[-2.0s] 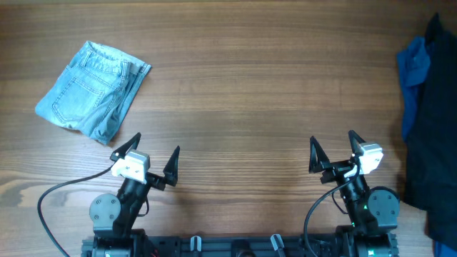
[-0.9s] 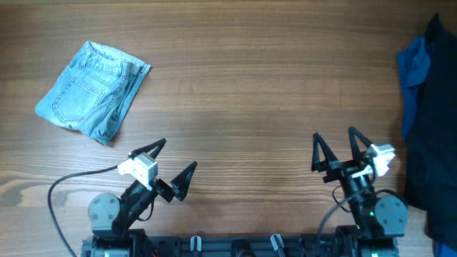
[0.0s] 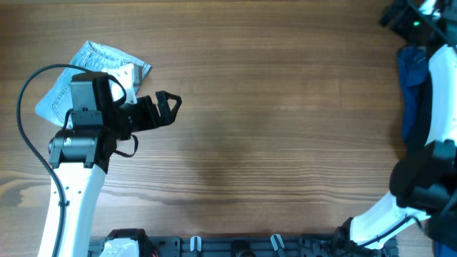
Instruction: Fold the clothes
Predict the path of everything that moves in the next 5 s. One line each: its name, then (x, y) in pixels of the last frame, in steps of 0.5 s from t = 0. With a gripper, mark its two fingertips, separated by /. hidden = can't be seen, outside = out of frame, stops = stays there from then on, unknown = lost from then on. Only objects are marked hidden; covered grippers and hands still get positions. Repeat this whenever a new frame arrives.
black shorts: (437, 134) (437, 134) (437, 131) (386, 80) (294, 96) (293, 98) (286, 113) (271, 114) (266, 113) (232, 109) (245, 110)
robot's left gripper: (148, 106)/(179, 100) (148, 105)/(179, 99) (149, 105)/(180, 99) (145, 103)/(177, 99) (130, 119)/(167, 118) (134, 121)/(169, 118) (134, 122)/(169, 119) (165, 109)/(170, 108) (196, 100)/(196, 100) (158, 84)/(161, 83) (149, 80)/(172, 71)
robot's right gripper: (394, 10)/(425, 30) (441, 51)/outside (451, 65)/(452, 66) (352, 22)/(352, 22) (243, 62)/(244, 62) (309, 27)/(309, 27) (228, 90)/(256, 76) (285, 73)/(296, 72) (284, 83)/(291, 83) (294, 83)/(325, 87) (312, 119)/(313, 120)

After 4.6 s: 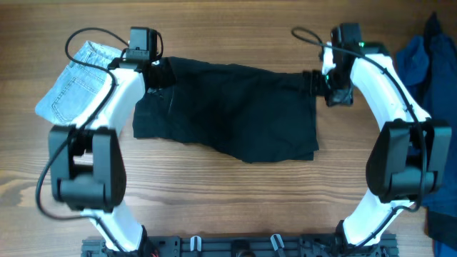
black shorts: (232, 109) (248, 111) (261, 112) (262, 116) (252, 121) (206, 107) (222, 114) (222, 114) (222, 114) (222, 114) (242, 112)
robot's left gripper: (162, 80)/(169, 77) (147, 87)/(173, 77) (148, 115)/(179, 103) (177, 104)/(195, 94) (169, 114)/(169, 114) (217, 88)/(217, 88) (206, 97)/(241, 98) (172, 111)/(201, 101) (175, 118)/(197, 109) (166, 100)/(188, 91) (161, 112)/(186, 102)
robot's right gripper: (299, 95)/(329, 100) (316, 120)/(316, 120) (337, 118)/(355, 128) (332, 89)/(355, 101) (332, 90)/(354, 102) (331, 90)/(353, 102) (331, 93)/(353, 104) (330, 93)/(353, 104) (319, 86)/(329, 88) (253, 87)/(253, 87) (287, 114)/(287, 114)

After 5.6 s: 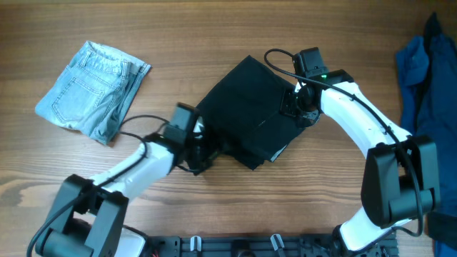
black shorts: (250, 112) (251, 110) (220, 100) (151, 68) (101, 40) (102, 63) (93, 81) stops
robot's left gripper: (214, 162)/(237, 143) (238, 146)/(252, 122) (228, 142)/(228, 142) (130, 64)/(130, 63) outside (89, 74)/(90, 74) (52, 130)/(74, 99) (118, 81)/(129, 80) (51, 136)/(109, 130) stops
robot's right gripper: (289, 112)/(289, 112) (288, 112)/(289, 113) (291, 108)/(292, 108) (297, 89)/(298, 89) (296, 93)/(297, 93) (295, 95)/(296, 95) (295, 96)/(296, 96) (315, 77)/(318, 77) (331, 100)/(380, 86) (322, 119)/(366, 108) (328, 130)/(372, 120)

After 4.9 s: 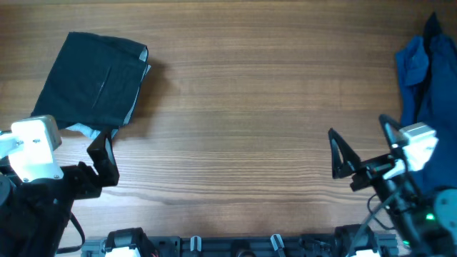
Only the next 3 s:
robot's left gripper: (49, 136)/(108, 130) (50, 136)/(108, 130) (50, 136)/(108, 130) (49, 136)/(108, 130) (120, 125)/(161, 133) (130, 134)/(169, 143) (134, 134)/(171, 143)
robot's right gripper: (332, 127)/(379, 114) (312, 136)/(350, 126) (308, 137)/(342, 129) stops

